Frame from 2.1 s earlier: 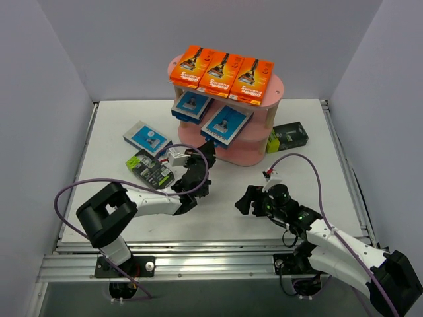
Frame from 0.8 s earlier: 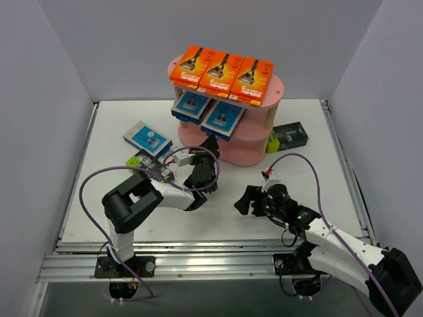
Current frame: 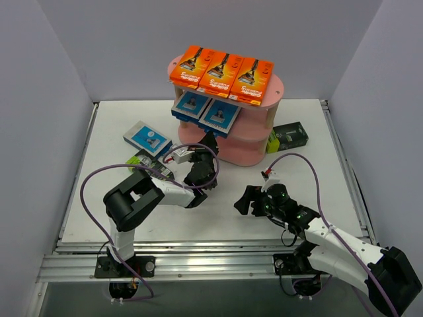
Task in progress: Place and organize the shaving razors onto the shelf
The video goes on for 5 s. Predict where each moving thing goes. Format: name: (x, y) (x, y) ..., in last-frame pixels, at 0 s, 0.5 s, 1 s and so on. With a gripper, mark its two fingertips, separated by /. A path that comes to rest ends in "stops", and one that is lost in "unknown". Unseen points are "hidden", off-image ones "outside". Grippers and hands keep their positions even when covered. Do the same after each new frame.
robot's left gripper: (210, 131)/(210, 131) (209, 131)/(209, 131) (208, 130)/(208, 130) (209, 130)/(209, 130) (209, 129)/(209, 129) (208, 131)/(209, 128) (208, 132)/(210, 128) (206, 132)/(208, 128) (204, 133)/(207, 127) (183, 132)/(188, 124) (152, 142)/(161, 134)

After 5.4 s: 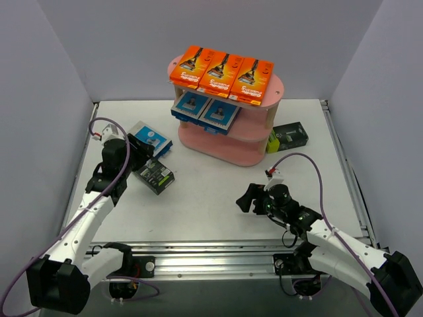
black and green razor box: (150, 172) (150, 172) (150, 172) (159, 179) (182, 195) (190, 202) stops
robot's left gripper: (144, 155)/(153, 146) (121, 151)/(131, 141) (117, 158)/(127, 149) (132, 168)/(141, 159) (162, 180)/(171, 172) (182, 179)/(192, 171) (164, 166)/(173, 154) (169, 166)/(173, 154) (170, 162)/(171, 153) (169, 158)/(170, 149) (163, 155)/(164, 147)

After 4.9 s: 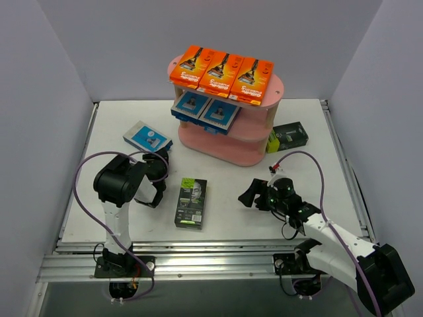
blue razor box: (147, 139) (147, 139) (147, 139) (151, 143) (155, 148) (159, 152) (160, 154) (149, 156) (127, 156) (143, 159) (153, 168)
robot's left gripper: (163, 155)/(164, 148) (164, 152)/(164, 145) (163, 153)/(163, 152) (160, 163)/(160, 163) (164, 164)/(164, 164) (158, 170)/(158, 170) (154, 168)/(154, 168) (142, 169)/(143, 169) (129, 160)/(130, 160) (143, 164)/(143, 164) (151, 173)/(151, 172)

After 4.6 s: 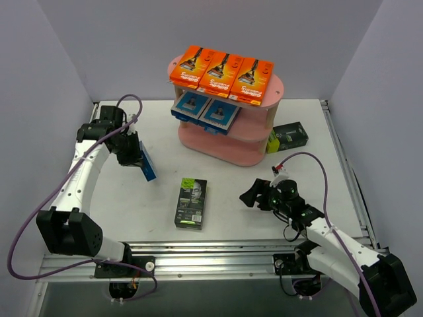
blue razor box: (145, 159) (155, 169) (162, 173) (166, 178) (164, 174) (161, 169) (159, 162) (172, 160) (190, 165) (204, 175) (210, 187)
robot's left gripper: (145, 165)/(145, 165) (152, 173)/(152, 173) (160, 173)/(161, 173) (164, 181)/(165, 181) (162, 177)/(166, 174) (155, 175)/(155, 175) (151, 166)/(151, 166) (160, 168)/(160, 168) (173, 172)/(173, 172) (182, 181)/(182, 181) (190, 196)/(190, 196)
robot's right gripper: (240, 196)/(253, 198) (241, 196)/(254, 197) (242, 195)/(254, 196) (242, 195)/(254, 195) (242, 195)/(254, 195) (242, 194)/(254, 195) (242, 194)/(254, 195) (242, 197)/(254, 197) (233, 196)/(244, 191) (223, 193)/(231, 182) (224, 184)/(232, 165)

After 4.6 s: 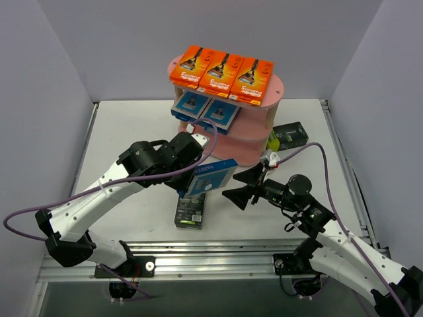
blue razor box: (208, 178) (210, 191) (212, 203) (213, 209) (212, 213) (214, 214) (214, 213) (214, 213) (214, 213) (214, 214) (206, 210)
robot's left gripper: (185, 185)/(185, 185) (190, 199)/(190, 199) (186, 203)/(186, 203) (186, 204)/(186, 204) (183, 207)/(185, 209) (182, 209)/(185, 216) (183, 206)/(185, 209) (186, 205)/(188, 207) (189, 203)/(190, 206) (190, 205)/(190, 205) (187, 205)/(187, 205)
robot's right gripper: (223, 191)/(231, 177) (220, 190)/(226, 171) (213, 211)/(214, 191) (211, 207)/(211, 200) (210, 212)/(210, 205) (212, 212)/(212, 206) (213, 212)/(212, 205) (213, 211)/(212, 205) (214, 212)/(213, 205) (215, 213)/(214, 206) (214, 214)/(213, 199)

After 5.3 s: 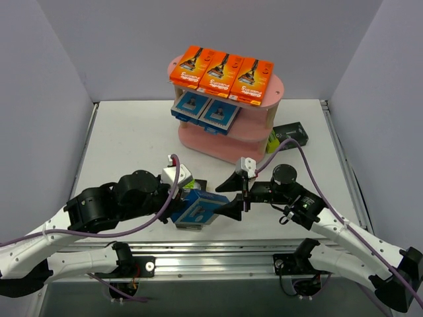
blue razor box: (200, 207) (198, 198) (190, 172) (180, 148) (170, 134) (172, 125) (177, 113) (182, 112) (187, 112) (192, 111) (196, 111)
robot's left gripper: (185, 204)/(185, 204) (181, 195)/(181, 195) (178, 169)/(178, 169) (170, 150)/(170, 150) (165, 136)/(165, 136) (170, 128)/(170, 128) (176, 117)/(176, 117) (180, 114)/(180, 114) (184, 114)/(184, 114) (187, 113)/(187, 113) (197, 114)/(197, 114)
robot's right gripper: (213, 208)/(214, 191) (221, 185)/(229, 171) (231, 185)/(241, 178) (231, 194)/(241, 188) (230, 199)/(240, 193) (230, 204)/(239, 198) (229, 206)/(237, 200) (228, 207)/(236, 201) (227, 208)/(235, 202) stops

